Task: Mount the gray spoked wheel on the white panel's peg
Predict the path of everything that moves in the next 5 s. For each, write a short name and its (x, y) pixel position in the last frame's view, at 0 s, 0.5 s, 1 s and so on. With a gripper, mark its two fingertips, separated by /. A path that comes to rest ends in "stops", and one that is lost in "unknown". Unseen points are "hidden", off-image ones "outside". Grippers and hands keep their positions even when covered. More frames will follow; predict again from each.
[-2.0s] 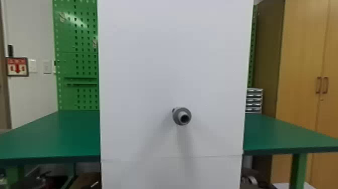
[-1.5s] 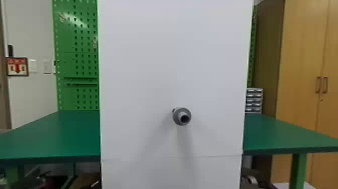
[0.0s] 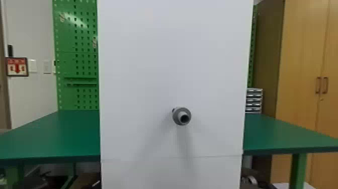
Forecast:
gray spoked wheel: hidden hidden (197, 188) (189, 188) (184, 165) (180, 143) (181, 134) (183, 124) (184, 120) stops
robot's right gripper: outside outside outside (228, 178)/(232, 177) (225, 152)/(229, 151) (223, 133)/(227, 133) (224, 125)/(228, 125) (227, 118)/(231, 118) (226, 114)/(230, 114) stops

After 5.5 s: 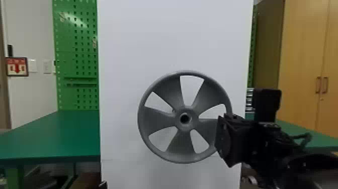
robot's right gripper: (225, 113)/(229, 113) (226, 113)/(230, 114) (226, 114)/(229, 114) (223, 113)/(227, 113) (223, 116)/(226, 116) (223, 116)/(226, 116) (220, 116)/(223, 116) (218, 114)/(221, 114) (218, 115)/(221, 115) (218, 116)/(221, 117) (215, 116)/(218, 116)

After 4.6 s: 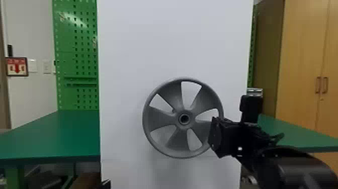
robot's right gripper: (218, 116)/(221, 117) (216, 116)/(218, 116) (216, 117)/(219, 117) (215, 117)/(220, 118) (211, 118)/(229, 120) (209, 119)/(235, 123) (209, 119)/(235, 123) (208, 120)/(235, 123) (208, 128)/(237, 131) (210, 160)/(240, 161) outside

